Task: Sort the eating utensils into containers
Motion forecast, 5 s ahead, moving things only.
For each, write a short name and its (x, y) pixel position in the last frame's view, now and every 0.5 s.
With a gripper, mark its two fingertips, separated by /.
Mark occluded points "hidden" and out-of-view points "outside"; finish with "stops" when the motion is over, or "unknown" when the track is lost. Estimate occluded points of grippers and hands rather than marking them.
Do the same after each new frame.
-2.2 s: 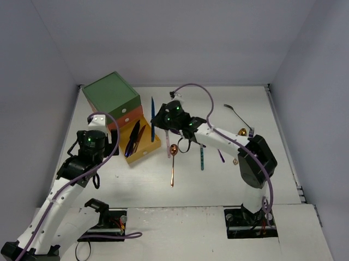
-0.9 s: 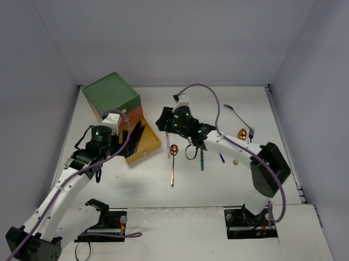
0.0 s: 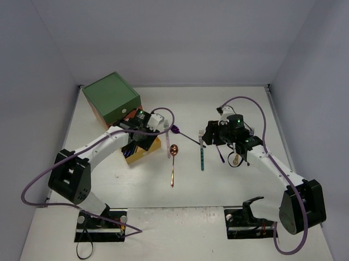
blue knife: (133, 139) (133, 139) (133, 140) (131, 140) (129, 137) (126, 134) hidden hidden hidden hidden hidden
yellow drawer: (137, 140) (137, 140) (137, 140) (135, 140) (133, 139) (129, 135) (129, 133) (129, 133) (126, 130) (121, 123) hidden
robot's left gripper: (144, 144)/(149, 147) (150, 148)/(150, 148) (150, 146)/(150, 146) (146, 147)/(146, 147) (143, 146)/(143, 146) (134, 139)/(136, 142) (135, 126)/(142, 132) (145, 148)/(147, 150) (138, 138)/(144, 143) (132, 132)/(139, 138) (130, 126)/(138, 133)

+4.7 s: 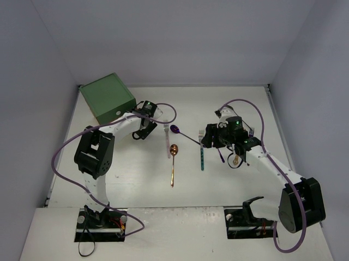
robot's left gripper: (133, 129)/(140, 135) (132, 126)/(139, 133) (128, 114)/(134, 120) (121, 118)/(126, 122) (114, 119)/(121, 117) (118, 125)/(127, 121) (116, 125)/(124, 121) (120, 125)/(127, 122) (118, 123)/(124, 120) (119, 124)/(124, 121) (118, 125)/(123, 122)

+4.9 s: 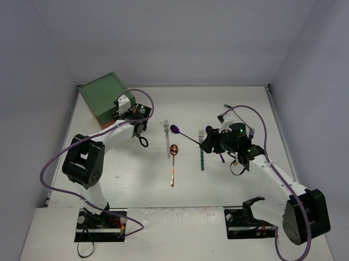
orange drawer: (117, 118) (117, 118) (117, 118) (122, 121) (126, 124) (129, 126) stops
robot's left gripper: (118, 125)/(122, 123) (119, 125)/(123, 122) (120, 124)/(122, 123) (127, 129)/(129, 127) (136, 135)/(138, 134) (143, 140)/(147, 138) (150, 127)/(158, 125) (134, 116)/(145, 119) (139, 124)/(150, 129) (145, 129)/(154, 133) (145, 128)/(155, 131)
robot's right gripper: (201, 145)/(208, 144) (201, 145)/(208, 144) (200, 145)/(208, 144) (200, 145)/(208, 144) (200, 145)/(207, 144) (201, 144)/(208, 143) (203, 144)/(211, 143) (205, 146)/(213, 145) stops

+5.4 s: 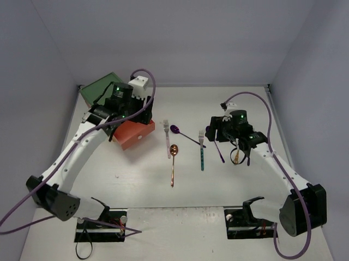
copper spoon: (173, 163) (173, 163) (173, 163) (173, 163) (173, 163) (174, 163) (161, 150) (145, 134) (131, 121) stops
robot's left gripper: (139, 112)/(151, 117) (149, 145)/(161, 150) (152, 148)/(164, 151) (171, 158)/(179, 160) (173, 164)/(179, 165) (177, 164)/(177, 164) (163, 126)/(163, 126) (132, 114)/(132, 114) (133, 120)/(133, 120) (131, 119)/(131, 119) (132, 122)/(132, 122)
robot's right gripper: (207, 134)/(215, 133) (209, 127)/(219, 127) (211, 127)/(221, 127) (217, 131)/(227, 132) (217, 134)/(228, 134) (217, 136)/(228, 136) (218, 136)/(229, 136) (218, 138)/(228, 138) (216, 140)/(226, 140) stops

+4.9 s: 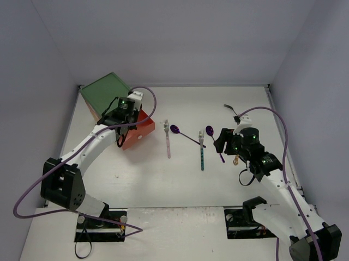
purple spoon: (215, 143) (215, 143) (215, 143) (215, 143) (215, 143) (216, 142) (211, 131) (202, 124) (192, 128) (176, 129) (150, 126)
robot's left gripper: (132, 122)/(132, 122) (130, 123)/(133, 124) (124, 120)/(135, 122) (121, 120)/(133, 122) (121, 121)/(133, 124) (122, 122)/(134, 124) (137, 125)/(148, 127) (172, 131)/(183, 134) (184, 135)/(192, 138) (187, 136)/(187, 136) (152, 128)/(152, 128)
robot's right gripper: (215, 143)/(225, 142) (215, 143)/(225, 143) (219, 149)/(229, 151) (217, 142)/(225, 143) (215, 142)/(222, 142) (214, 139)/(216, 139) (215, 129)/(215, 129) (196, 120)/(196, 120) (187, 127)/(187, 127) (186, 126)/(186, 126) (186, 129)/(195, 130)

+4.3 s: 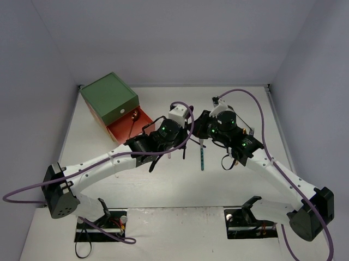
purple spoon: (187, 130) (161, 127) (134, 124) (126, 122) (128, 124) (131, 124) (132, 125) (132, 125) (132, 125) (132, 125) hidden
purple spoon: (187, 136) (187, 136) (187, 136) (187, 136) (187, 136) (187, 136) (187, 136) (187, 136) (185, 133) (187, 127) (184, 116)
robot's left gripper: (187, 136)/(188, 136) (176, 135)/(176, 135) (127, 122)/(127, 122) (129, 124)/(129, 124) (130, 127)/(130, 127) (127, 128)/(132, 129) (120, 122)/(131, 124) (116, 122)/(131, 124) (114, 120)/(129, 121) (115, 120)/(130, 122) (142, 124)/(155, 127)
robot's right gripper: (186, 126)/(186, 126) (183, 128)/(191, 129) (190, 132)/(199, 132) (192, 136)/(201, 136) (192, 138)/(201, 138) (191, 141)/(201, 140) (184, 136)/(192, 133) (181, 136)/(186, 133) (181, 134)/(181, 134) (184, 124)/(184, 124) (182, 110)/(182, 110)

